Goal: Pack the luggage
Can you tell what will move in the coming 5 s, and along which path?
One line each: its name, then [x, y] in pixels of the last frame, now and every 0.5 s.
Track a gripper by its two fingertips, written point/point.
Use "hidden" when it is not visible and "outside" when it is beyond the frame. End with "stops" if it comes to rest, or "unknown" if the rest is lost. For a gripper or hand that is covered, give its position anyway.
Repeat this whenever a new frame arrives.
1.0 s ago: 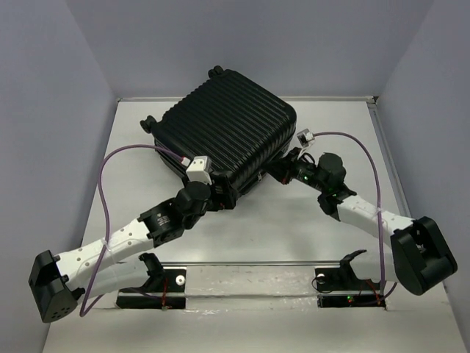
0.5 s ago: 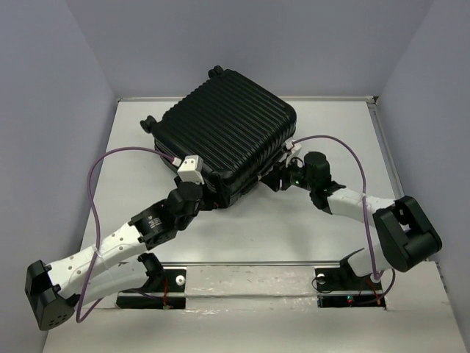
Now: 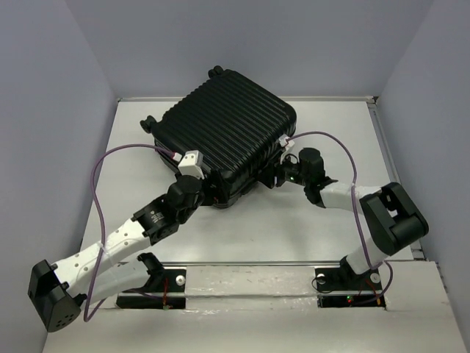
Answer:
black ribbed suitcase: [224, 136] [224, 136] [230, 135] [233, 137] [235, 140] [236, 143] [237, 144] [239, 145] [236, 147] [222, 140] [233, 140]
robot's left gripper: [207, 186]/[230, 185] [210, 186]/[233, 185] [220, 182]/[244, 183] [226, 184]/[250, 184] [158, 132]/[176, 118] [154, 136]/[166, 120] [160, 131]/[170, 114] [162, 124]/[166, 115] [160, 131]/[162, 122] [148, 164]/[151, 156] [183, 180]/[186, 176]
robot's right gripper: [254, 177]/[260, 171] [253, 176]/[253, 176] [236, 204]/[236, 204] [225, 201]/[225, 201] [227, 213]/[227, 213] [225, 218]/[225, 218] [225, 219]/[225, 219] [226, 219]/[226, 219] [230, 219]/[230, 219] [257, 194]/[257, 194] [210, 210]/[210, 210]

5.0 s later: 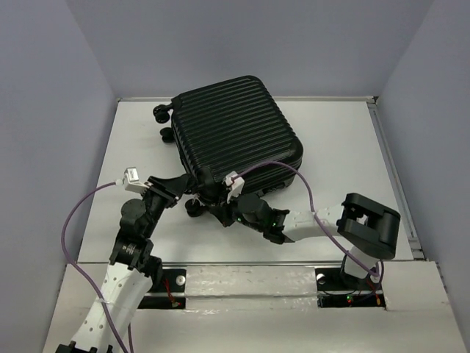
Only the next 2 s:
robot's left gripper: [184, 179]/[188, 176] [187, 176]/[191, 173] [194, 178]/[198, 174] [159, 163]/[173, 155] [168, 154]/[188, 152]
robot's right gripper: [208, 211]/[208, 211] [196, 206]/[196, 206] [172, 208]/[183, 202] [177, 242]/[194, 226] [283, 184]/[301, 168]

